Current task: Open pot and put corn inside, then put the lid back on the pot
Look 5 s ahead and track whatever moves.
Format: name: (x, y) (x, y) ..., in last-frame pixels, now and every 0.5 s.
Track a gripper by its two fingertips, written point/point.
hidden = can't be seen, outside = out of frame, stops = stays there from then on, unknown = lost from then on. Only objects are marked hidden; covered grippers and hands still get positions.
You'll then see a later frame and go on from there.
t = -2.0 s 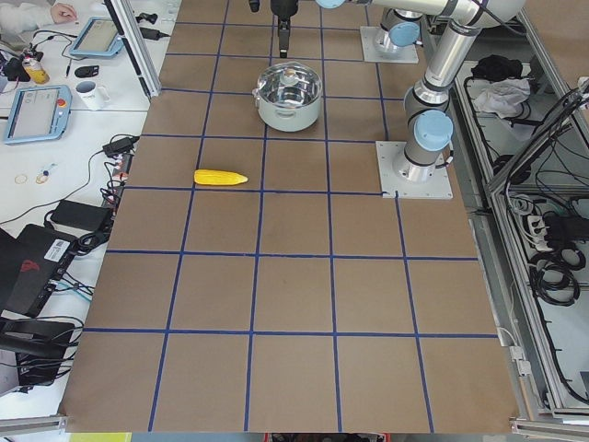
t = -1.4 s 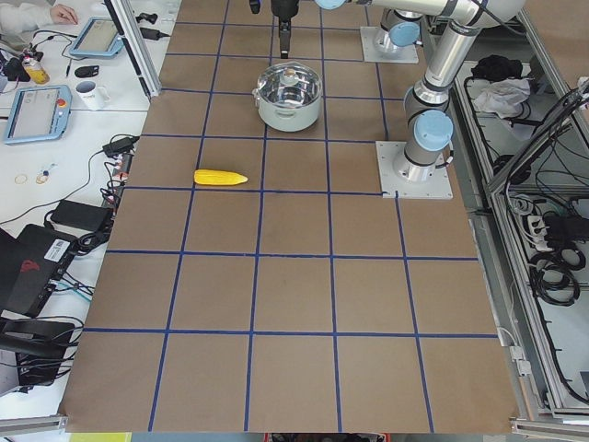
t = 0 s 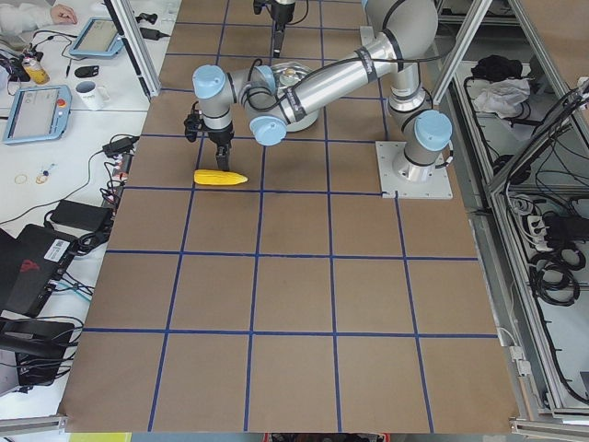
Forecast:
yellow corn cob: (220, 178) (220, 178) (220, 178) (220, 178) (220, 178) (219, 172) (217, 165) (235, 129) (254, 93) (272, 72) (287, 78)
glass pot lid: (289, 83) (289, 83) (289, 83) (289, 83) (289, 83) (286, 48) (284, 9) hidden hidden hidden hidden
robot's left gripper: (227, 171)/(228, 150) (220, 186)/(223, 165) (222, 190)/(225, 170) (222, 189)/(224, 168) (222, 191)/(224, 170) (220, 186)/(222, 173) (218, 174)/(219, 164) (226, 131)/(227, 124) (247, 85)/(248, 79) (273, 81)/(275, 75) (288, 85)/(290, 79)
robot's right gripper: (274, 58)/(276, 44) (277, 78)/(280, 64) (283, 83)/(284, 69) (285, 83)/(285, 73) (285, 82)/(285, 74) (282, 64)/(283, 56) (280, 7)/outside outside outside stops

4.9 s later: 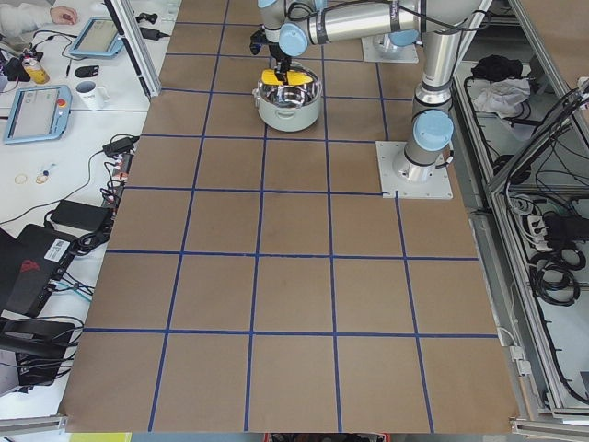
yellow corn cob: (286, 78) (291, 78) (290, 85) (289, 91) (288, 96) stops
glass pot lid: hidden hidden hidden hidden hidden hidden (283, 68) (284, 70) (285, 75) (287, 79) (288, 81)
robot's left gripper: (287, 86)/(288, 80) (291, 86)/(293, 81) (288, 89)/(292, 78) (276, 84)/(282, 70) (258, 80)/(261, 63) (255, 87)/(257, 69) (256, 88)/(257, 69) (259, 78)/(259, 59) (261, 74)/(261, 55) stops
robot's right gripper: outside outside outside outside outside outside (279, 45)/(280, 37) (278, 70)/(279, 62) (280, 73)/(281, 65) (282, 77)/(284, 69) (282, 79)/(284, 71)

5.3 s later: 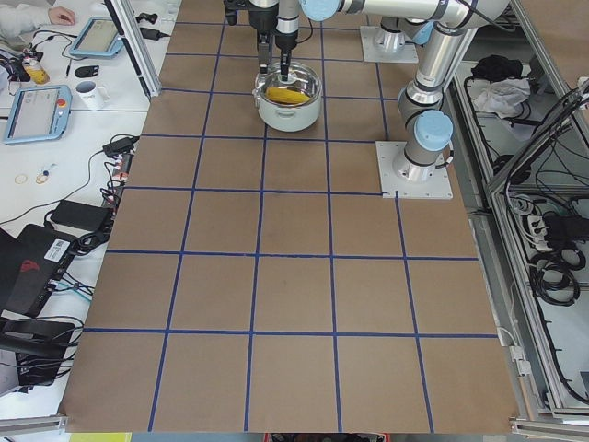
robot's right gripper: (283, 81)/(284, 73) (283, 81)/(285, 73) (284, 81)/(286, 73) (284, 81)/(286, 73) (284, 82)/(285, 74) (284, 84)/(286, 72) (283, 76)/(285, 61) (282, 31)/(284, 17) outside outside outside

